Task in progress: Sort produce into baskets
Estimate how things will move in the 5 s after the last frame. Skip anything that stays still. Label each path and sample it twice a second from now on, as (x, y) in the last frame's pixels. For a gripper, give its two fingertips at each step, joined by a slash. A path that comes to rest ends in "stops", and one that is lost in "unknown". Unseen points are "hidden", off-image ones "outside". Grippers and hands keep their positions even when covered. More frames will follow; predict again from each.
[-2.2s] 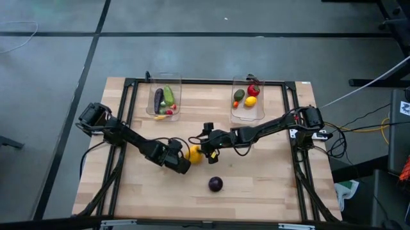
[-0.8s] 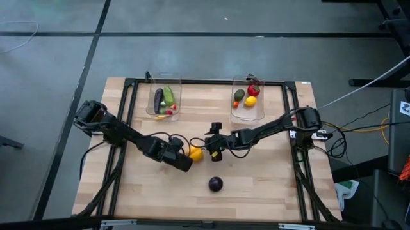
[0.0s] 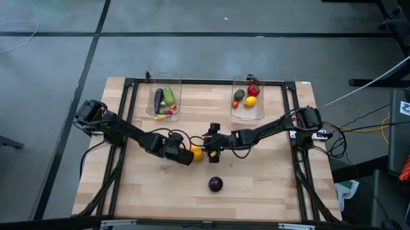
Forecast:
robot's left gripper: (180, 152)/(188, 155) (178, 153)/(186, 156) (178, 155)/(186, 157) (179, 156)/(187, 159) (182, 156)/(189, 160) (188, 155)/(193, 160) (193, 150)/(198, 156) (201, 149)/(204, 157) (202, 147)/(205, 156) (198, 147)/(201, 156) (195, 141)/(202, 153)
robot's right gripper: (201, 148)/(202, 136) (197, 149)/(198, 137) (195, 152)/(196, 139) (195, 151)/(195, 138) (206, 146)/(206, 134) (220, 144)/(219, 131) (228, 153)/(227, 141) (230, 172)/(226, 160) stops

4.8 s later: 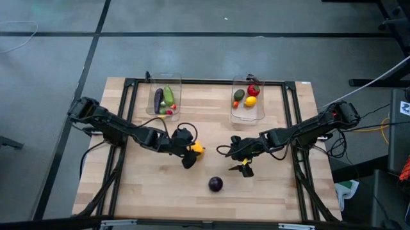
yellow bell pepper: (196, 151) (196, 151) (196, 151) (196, 151) (196, 151) (196, 150) (197, 144) (194, 118) (179, 85) (175, 82) (173, 83)
robot's left gripper: (196, 144)/(201, 154) (193, 142)/(201, 152) (191, 141)/(199, 152) (192, 144)/(200, 156) (192, 145)/(200, 157) (193, 145)/(199, 156) (193, 143)/(201, 152) (191, 114)/(200, 121) (173, 82)/(186, 86) (168, 81)/(181, 83) (165, 83)/(177, 85)

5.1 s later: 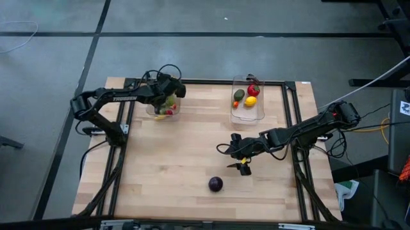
yellow bell pepper: (172, 84) (172, 88) (172, 89) (172, 89) (173, 90) (175, 91) stops
robot's left gripper: (164, 83)/(176, 85) (166, 87)/(178, 88) (166, 87)/(178, 88) (167, 87)/(179, 88) (167, 88)/(179, 89) (170, 90)/(183, 93) (170, 90)/(183, 93) (171, 89)/(183, 94) (175, 87)/(188, 94) (183, 101)/(193, 112) (188, 121)/(195, 134)
robot's right gripper: (227, 167)/(224, 154) (227, 167)/(224, 154) (227, 167)/(224, 154) (225, 163)/(222, 150) (224, 163)/(221, 150) (224, 163)/(221, 150) (224, 163)/(221, 150) (224, 163)/(221, 150) (224, 163)/(221, 151) (224, 164)/(221, 151) (225, 175)/(221, 162)

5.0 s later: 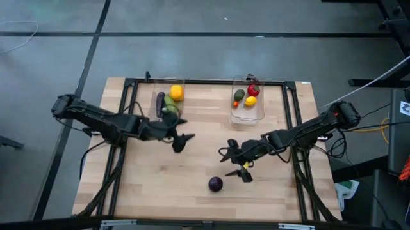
round purple cabbage: (216, 184) (216, 184) (216, 184) (216, 184) (215, 184) (215, 183) (215, 183) (222, 165) (215, 117) (183, 88) hidden
robot's left gripper: (188, 121)/(195, 134) (202, 158)/(207, 171) (206, 174)/(213, 182) (207, 179)/(215, 186) (211, 182)/(220, 188) (211, 181)/(218, 187) (212, 181)/(218, 186) (219, 163)/(224, 170) (212, 115)/(218, 123) (179, 88)/(189, 93) (162, 88)/(172, 91)
robot's right gripper: (225, 175)/(221, 162) (227, 186)/(223, 172) (224, 190)/(220, 177) (221, 185)/(218, 172) (219, 183)/(217, 170) (219, 183)/(217, 170) (223, 181)/(221, 167) (234, 172)/(231, 157) (250, 140)/(251, 124) (247, 126)/(249, 113) (241, 131)/(242, 119)

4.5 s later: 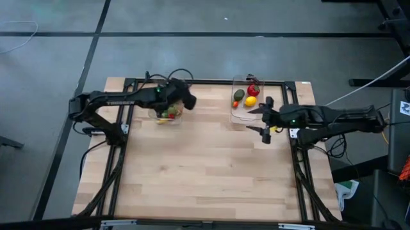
robot's left gripper: (179, 88)/(189, 93) (162, 88)/(172, 91) (159, 88)/(169, 90) stops
robot's right gripper: (247, 126)/(249, 113) (241, 131)/(242, 119) (241, 132)/(242, 120) (242, 132)/(242, 129) (244, 132)/(244, 131) (246, 130)/(246, 130) (250, 125)/(250, 125) (255, 121)/(255, 121) stops

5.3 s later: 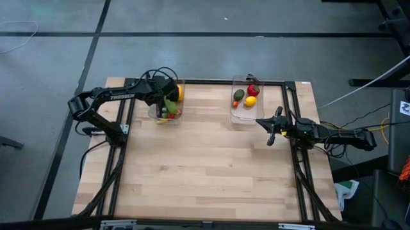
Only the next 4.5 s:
robot's left gripper: (156, 90)/(167, 92) (161, 90)/(175, 92) (173, 84)/(186, 90) (179, 86)/(187, 100) (166, 95)/(172, 106) (160, 103)/(162, 108) (155, 107)/(155, 109) (157, 111)/(157, 111) (161, 116)/(161, 116) (162, 120)/(162, 120)

